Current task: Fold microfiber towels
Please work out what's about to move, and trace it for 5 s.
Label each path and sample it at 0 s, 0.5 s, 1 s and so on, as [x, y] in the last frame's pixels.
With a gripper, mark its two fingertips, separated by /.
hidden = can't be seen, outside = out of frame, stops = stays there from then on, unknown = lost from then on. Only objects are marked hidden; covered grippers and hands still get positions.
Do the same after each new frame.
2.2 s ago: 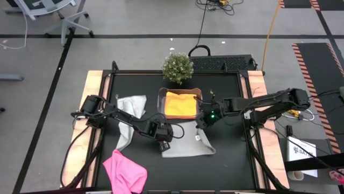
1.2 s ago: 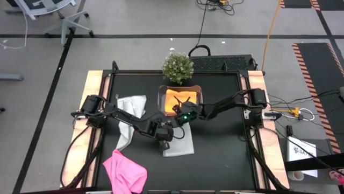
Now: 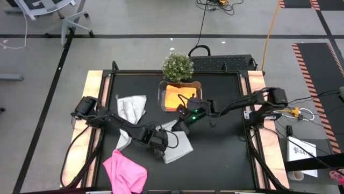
light grey microfiber towel: [174, 141] [172, 145] [172, 148] [174, 148] [176, 146] [179, 143] [182, 139] [185, 138] [186, 139] stops
robot's left gripper: [161, 143]/[161, 143] [159, 150]/[159, 150] [162, 149]/[162, 149] [152, 167]/[152, 167] [167, 140]/[167, 141] [165, 156]/[165, 156] [167, 136]/[167, 136] [169, 138]/[169, 138] [168, 146]/[168, 147] [175, 141]/[175, 141] [179, 136]/[179, 137]
robot's right gripper: [171, 130]/[171, 128] [183, 139]/[183, 136] [182, 152]/[182, 150] [188, 150]/[189, 147] [190, 147]/[190, 143] [194, 142]/[194, 139] [193, 141]/[194, 138] [196, 133]/[196, 130] [202, 144]/[203, 140] [201, 143]/[202, 140] [199, 139]/[200, 136]

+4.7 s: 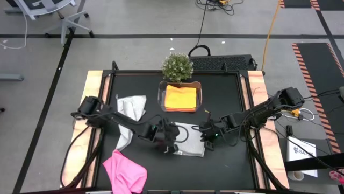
robot's left gripper: [179, 135]/[179, 135] [179, 138]/[179, 138] [176, 146]/[176, 146] [178, 144]/[178, 144] [178, 143]/[179, 143] [178, 143]/[179, 143] [178, 141]/[178, 141] [178, 140]/[179, 141] [178, 139]/[179, 140] [178, 139]/[179, 140] [171, 131]/[172, 132]
robot's right gripper: [200, 141]/[201, 138] [199, 138]/[200, 134] [201, 138]/[202, 135] [203, 149]/[204, 147] [210, 147]/[211, 145] [206, 142]/[207, 141] [198, 138]/[198, 136] [204, 143]/[206, 141] [203, 140]/[206, 137] [200, 133]/[204, 130] [201, 132]/[203, 130]

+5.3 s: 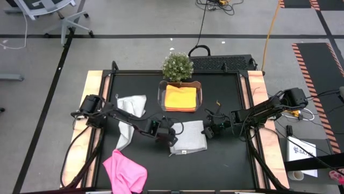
light grey microfiber towel: [188, 137] [188, 137] [188, 137] [188, 137] [188, 137] [189, 136] [186, 134] [182, 125] [180, 109] [181, 91] [181, 95]
robot's left gripper: [170, 131]/[171, 132] [168, 131]/[172, 134] [169, 134]/[173, 137] [171, 135]/[176, 137] [172, 134]/[175, 136] [176, 133]/[176, 133] [176, 133]/[176, 133] [177, 121]/[177, 121] [172, 103]/[172, 103] [169, 87]/[169, 87] [170, 93]/[170, 93]
robot's right gripper: [201, 132]/[202, 130] [201, 133]/[202, 131] [200, 133]/[202, 131] [200, 133]/[202, 131] [201, 132]/[202, 131] [202, 131]/[202, 131] [197, 130]/[197, 130] [190, 129]/[190, 129] [185, 109]/[185, 109] [192, 88]/[192, 88] [195, 93]/[195, 93]

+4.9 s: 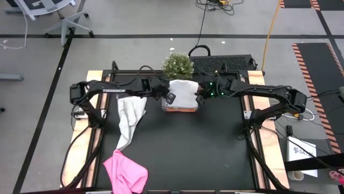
robot's left gripper: [169, 91]/[169, 91] [170, 97]/[171, 97] [168, 94]/[170, 95] [167, 90]/[168, 91] [160, 97]/[160, 97] [128, 101]/[129, 101] [114, 106]/[119, 107] [116, 95]/[122, 96] [115, 95]/[121, 95] [117, 96]/[122, 96] [121, 97]/[122, 97]
robot's right gripper: [195, 93]/[195, 93] [196, 95]/[196, 94] [195, 95]/[198, 92] [189, 93]/[190, 92] [186, 101]/[186, 101] [187, 105]/[187, 105] [186, 106]/[186, 106] [186, 105]/[186, 105] [186, 102]/[186, 102] stops

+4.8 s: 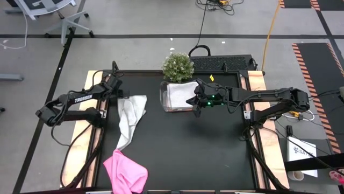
light grey microfiber towel: [130, 117] [130, 117] [130, 117] [130, 117] [130, 117] [131, 117] [133, 114] [136, 112] [140, 114] stops
robot's left gripper: [119, 97]/[122, 97] [121, 97]/[121, 97] [119, 97]/[122, 98] [115, 97]/[120, 98] [116, 99]/[120, 99] [125, 94]/[125, 94] [135, 81]/[135, 81] [144, 84]/[144, 84] [149, 88]/[149, 88] stops
robot's right gripper: [186, 101]/[186, 101] [186, 101]/[186, 101] [186, 102]/[186, 101] [186, 102]/[186, 101] [186, 101]/[186, 101] [186, 102]/[186, 101] [186, 102]/[186, 102] [186, 106]/[186, 106] [178, 117]/[178, 117] [161, 130]/[161, 127] [157, 128]/[157, 123]

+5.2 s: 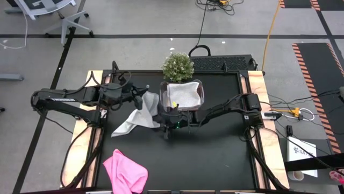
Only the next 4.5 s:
light grey microfiber towel: [140, 114] [140, 114] [140, 115] [148, 116] [166, 116] [184, 107] [186, 100] [194, 99] [188, 94] [188, 98]
robot's left gripper: [149, 89]/[149, 89] [149, 89]/[149, 89] [149, 90]/[149, 90] [149, 90]/[150, 90] [147, 83]/[147, 83] [155, 85]/[155, 85] [154, 77]/[154, 77] [154, 78]/[154, 78] [152, 73]/[152, 73] [153, 93]/[153, 93]
robot's right gripper: [156, 127]/[157, 122] [155, 132]/[156, 127] [153, 126]/[153, 126] [158, 128]/[158, 128] [186, 111]/[186, 111] [210, 94]/[210, 94] [211, 88]/[211, 88] [220, 80]/[220, 80] [218, 78]/[218, 78] [215, 99]/[215, 99]

